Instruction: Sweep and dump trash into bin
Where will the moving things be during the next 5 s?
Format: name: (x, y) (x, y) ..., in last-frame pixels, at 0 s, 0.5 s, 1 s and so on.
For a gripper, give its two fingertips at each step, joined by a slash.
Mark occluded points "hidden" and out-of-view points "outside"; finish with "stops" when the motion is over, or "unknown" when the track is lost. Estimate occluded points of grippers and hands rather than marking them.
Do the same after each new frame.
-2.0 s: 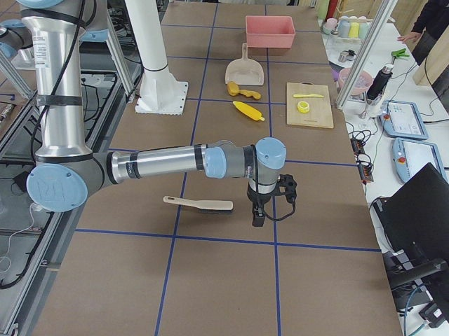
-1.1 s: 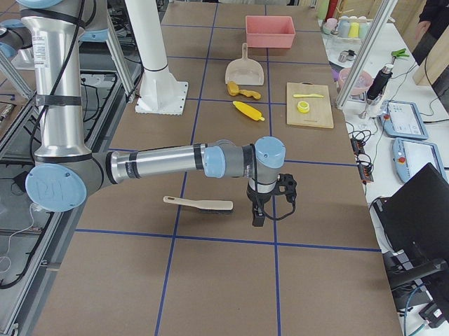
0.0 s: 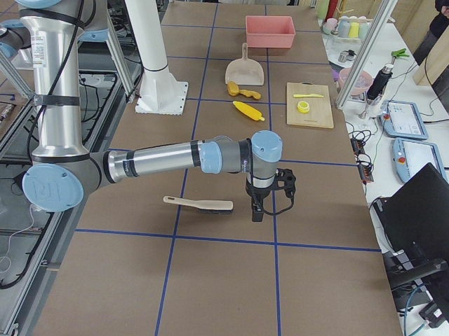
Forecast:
beige hand brush: (201, 205) (201, 205) (201, 205) (201, 205) (201, 205) (201, 205) (201, 205) (201, 205) (202, 204) (203, 201) (204, 196)
robot's left gripper: outside/(257, 1) (261, 9)/(256, 15) (266, 22)/(257, 26) (268, 28)/(257, 32) (267, 36)/(255, 39) (262, 42)/(250, 45) (249, 45)/(237, 47) (249, 46)/(236, 49) (253, 50)/(240, 53) (253, 54)/(241, 57) (249, 56)/(237, 57)
robot's right gripper: (253, 196)/(255, 219) (247, 194)/(247, 217) (225, 176)/(223, 196) (198, 179)/(196, 200) (190, 186)/(188, 207) (187, 195)/(185, 215) (187, 194)/(185, 214) (185, 196)/(183, 213) (182, 201)/(181, 208) (183, 198)/(182, 205) (184, 194)/(184, 199)

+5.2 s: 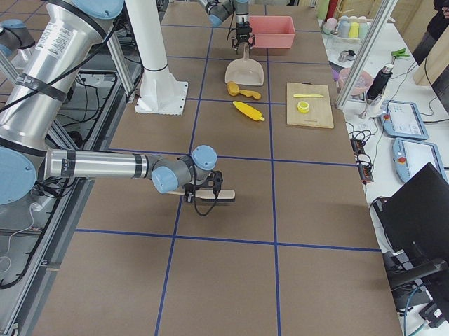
beige hand brush: (204, 195) (226, 171) (247, 148) (253, 132) (246, 123) (243, 118) (245, 113) (244, 109) (242, 104) (241, 99) (240, 93)
yellow toy corn cob: (248, 111) hidden hidden (248, 111) (248, 111) (248, 110) (248, 108) (249, 105) (249, 102) (249, 99) (249, 93)
robot's right gripper: (187, 191)/(186, 197) (206, 173)/(206, 179) (232, 145)/(232, 150) (240, 129)/(240, 133) (230, 121)/(230, 125) (225, 112)/(225, 116) (228, 112)/(228, 116) (233, 105)/(233, 109) (230, 102)/(230, 106) (227, 98)/(226, 101) (227, 93)/(226, 97)

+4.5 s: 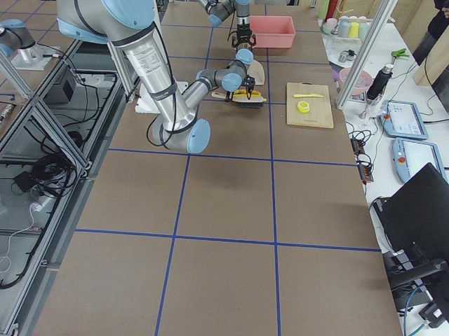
beige hand brush: (241, 99) (240, 94) (240, 88) (239, 81) (238, 75) (238, 70) (240, 73) stops
yellow toy corn cob: (249, 99) (249, 93) (250, 87) (249, 84) (248, 81) (248, 78) (248, 78) (248, 78) stops
tan toy ginger root: (250, 93) (251, 88) (251, 83) (251, 80) (251, 78) (250, 76) hidden hidden hidden hidden (250, 71)
yellow-brown toy potato: hidden hidden (235, 81) (234, 78) (233, 75) (232, 73) (233, 73) (234, 73) (235, 71) (237, 70) (239, 69)
robot's right gripper: (226, 98)/(226, 102) (227, 93)/(226, 97) (226, 86)/(225, 89) (225, 79)/(224, 82) (224, 73)/(223, 76) (225, 67)/(224, 70) (226, 65)/(225, 69) (228, 75)/(228, 78) (229, 80)/(229, 83) (228, 76)/(228, 79) (227, 73)/(227, 76)

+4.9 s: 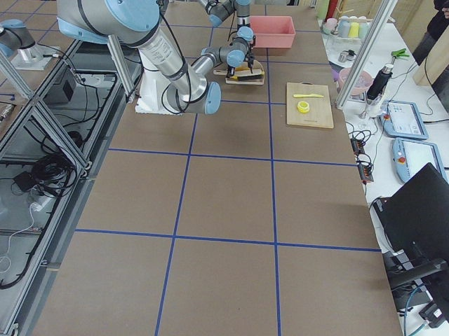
beige hand brush: (240, 74) (244, 77) (248, 79) (251, 86) (253, 104) (255, 121) (248, 141) (233, 164) (235, 168) (238, 170) (238, 170)
beige dustpan: (245, 69) (245, 69) (245, 69) (245, 69) (247, 68) (249, 68) (256, 61) (268, 51) (268, 37) (267, 24) (266, 15)
yellow toy corn cob: (248, 74) (248, 74) (248, 74) (248, 74) (248, 74) (249, 73) (256, 66) (269, 55) (268, 40) (266, 26) (268, 17)
tan toy ginger root: (250, 71) hidden hidden hidden hidden (255, 68) (261, 61) (271, 50) (269, 36) (267, 22) (267, 13)
yellow-brown toy potato: (239, 69) hidden hidden hidden hidden (242, 68) (248, 63) (258, 53) (257, 39) (255, 25) (258, 16)
robot's left gripper: (249, 54)/(238, 55) (249, 55)/(239, 56) (247, 55)/(240, 56) (246, 56)/(241, 56) (246, 55)/(242, 56) (248, 55)/(243, 56) (252, 52)/(247, 53) (262, 37)/(257, 39) (259, 19)/(254, 22) (253, 13)/(249, 15) (249, 4)/(246, 6)
robot's right gripper: (227, 73)/(227, 76) (228, 73)/(228, 77) (234, 77)/(234, 80) (239, 83)/(239, 86) (244, 100)/(244, 104) (243, 122)/(243, 126) (228, 141)/(228, 146) (214, 164)/(214, 169) (221, 167)/(221, 173) stops

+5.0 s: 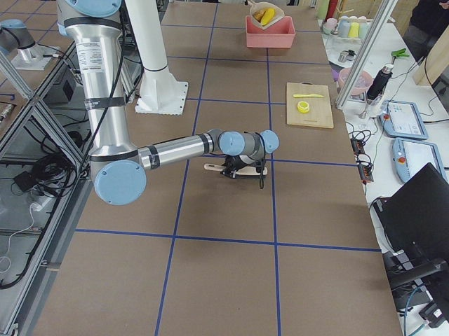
beige dustpan: (266, 14) (266, 11) (266, 8) (266, 5) (264, 4) (262, 4) (263, 2) (267, 2) (272, 5) (267, 21) (255, 45)
yellow toy corn cob: (268, 16) (272, 21) (276, 26) (279, 31) stops
yellow-brown toy potato: (258, 15) (260, 13) (262, 11) (264, 8) (261, 9) (257, 9) (262, 21) (268, 33) hidden hidden hidden
robot's left gripper: (249, 4)/(246, 6) outside/(243, 1) outside outside outside outside outside outside outside outside (259, 30)/(254, 30)
robot's right gripper: (221, 168)/(221, 173) (224, 161)/(224, 176) (230, 157)/(231, 175) (255, 160)/(257, 178) (268, 169)/(270, 188) (277, 183)/(276, 204) (276, 194)/(270, 216) (262, 212)/(256, 235) (263, 208)/(258, 232) (262, 205)/(254, 228) (260, 202)/(252, 224)

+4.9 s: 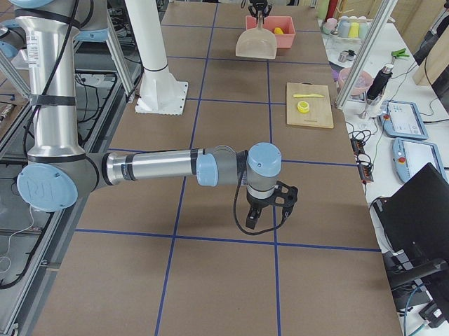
beige dustpan: (257, 42) (247, 56) (238, 70) (239, 76) (241, 81) stops
robot's left gripper: (263, 24)/(258, 24) (248, 44)/(243, 44) (244, 56)/(239, 56) (245, 63)/(240, 63) (247, 66)/(241, 66) (248, 67)/(240, 67) (253, 57)/(239, 58) (256, 34)/(242, 37) (255, 17)/(245, 23) (253, 3)/(246, 12) (246, 5)/(242, 12)

